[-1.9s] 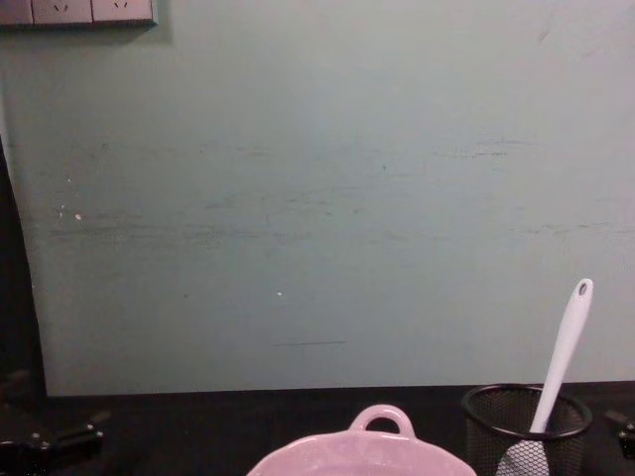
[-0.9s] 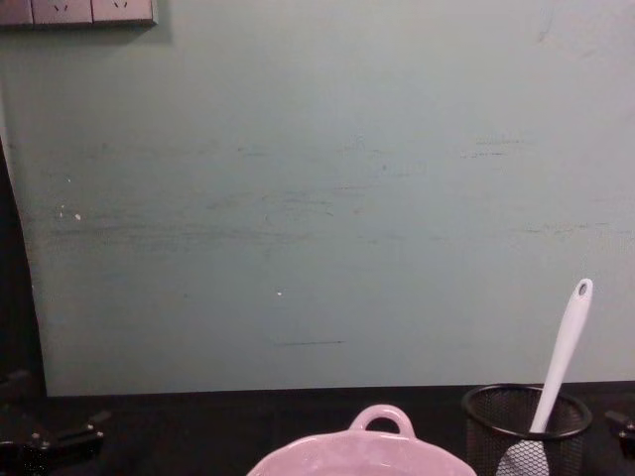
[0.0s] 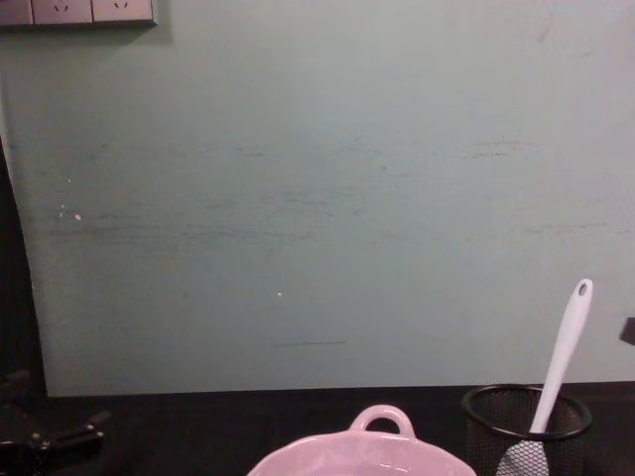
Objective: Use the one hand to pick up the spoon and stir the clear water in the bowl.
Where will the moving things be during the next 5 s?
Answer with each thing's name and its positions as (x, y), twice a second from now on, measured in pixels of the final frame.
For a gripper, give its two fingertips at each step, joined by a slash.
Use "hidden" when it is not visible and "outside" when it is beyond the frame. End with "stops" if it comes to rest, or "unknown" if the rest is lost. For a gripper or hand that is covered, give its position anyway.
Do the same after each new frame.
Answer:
white silicone spatula: (548, 395) (548, 395) (548, 395) (548, 395) (548, 395) (544, 382) (540, 337) (536, 259) (535, 218) (535, 217) (460, 231)
robot's right gripper: (628, 328)/outside (574, 287)/(608, 344) (559, 275)/(588, 336) (554, 282)/(584, 332) (565, 288)/(580, 314) (574, 291)/(578, 298) (556, 238)/(562, 242) (539, 135)/(545, 136) (536, 102)/(543, 103) (537, 105)/(544, 107) (455, 117)/(462, 118)

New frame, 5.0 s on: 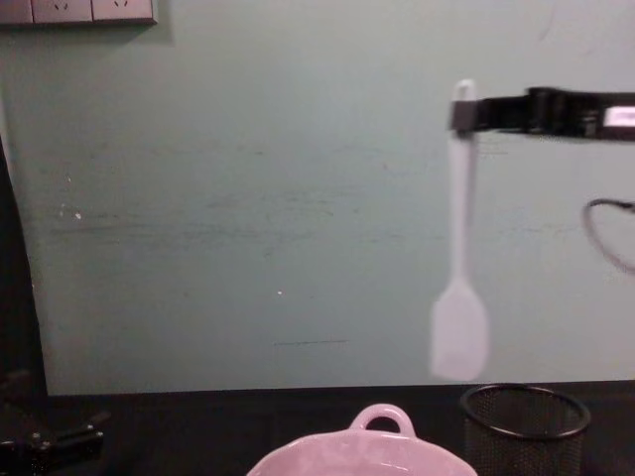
white silicone spatula: (460, 231) (349, 343) (323, 377) (330, 388) (356, 385) (336, 408) (301, 413) (327, 385) (384, 390) (344, 413) (299, 395)
robot's right gripper: (455, 117)/(462, 118) (335, 227)/(342, 225) (308, 289)/(316, 287) (308, 282)/(315, 281) (376, 276)/(382, 275) (356, 301)/(364, 299) (273, 296)/(281, 294) (297, 284)/(304, 283) (373, 279)/(380, 278) (325, 299)/(332, 297) (272, 282)/(279, 281)

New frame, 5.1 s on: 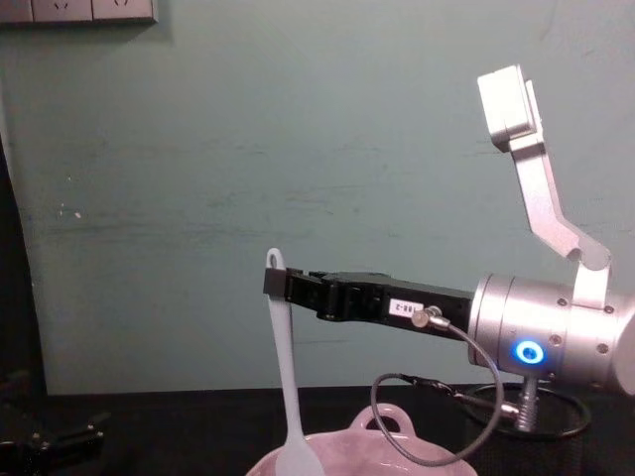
white silicone spatula: (291, 389) (353, 367) (405, 385) (331, 402) (294, 391) (344, 376) (386, 384) (340, 398) (311, 389) (352, 374) (387, 387)
robot's right gripper: (272, 279)/(279, 278) (336, 266)/(343, 265) (389, 278)/(396, 277) (314, 287)/(322, 285) (265, 284)/(273, 283) (327, 268)/(335, 267) (385, 282)/(392, 281) (315, 289)/(322, 288) (267, 279)/(275, 278) (324, 269)/(331, 269) (379, 284)/(386, 283)

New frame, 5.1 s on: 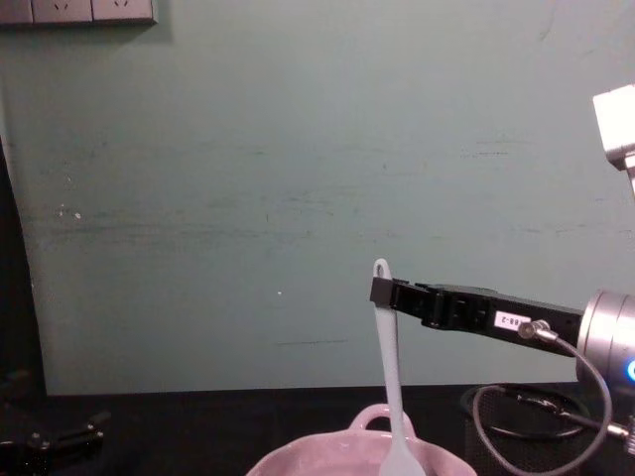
white silicone spatula: (395, 396) (333, 416) (298, 395) (325, 391) (361, 389) (375, 384) (364, 374) (358, 366) (365, 384) (344, 368) (391, 343)
robot's right gripper: (379, 288)/(386, 288) (320, 298)/(328, 298) (277, 284)/(285, 284) (332, 269)/(339, 268) (381, 273)/(388, 272) (314, 294)/(322, 293) (258, 280)/(266, 279) (340, 265)/(347, 264) (360, 281)/(367, 280) (306, 274)/(313, 273) (439, 139)/(447, 139)

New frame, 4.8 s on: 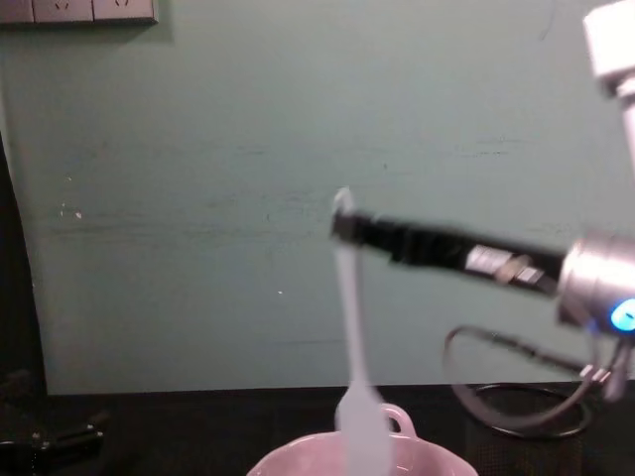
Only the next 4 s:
white silicone spatula: (355, 338) (433, 348) (510, 359) (545, 371) (551, 384) (557, 397) stops
robot's right gripper: (339, 222)/(347, 222) (532, 134)/(540, 134) (545, 234)/(552, 236) (563, 277)/(569, 282) (577, 306)/(593, 318) (585, 317)/(625, 346) outside (613, 404)/outside (603, 402)/outside

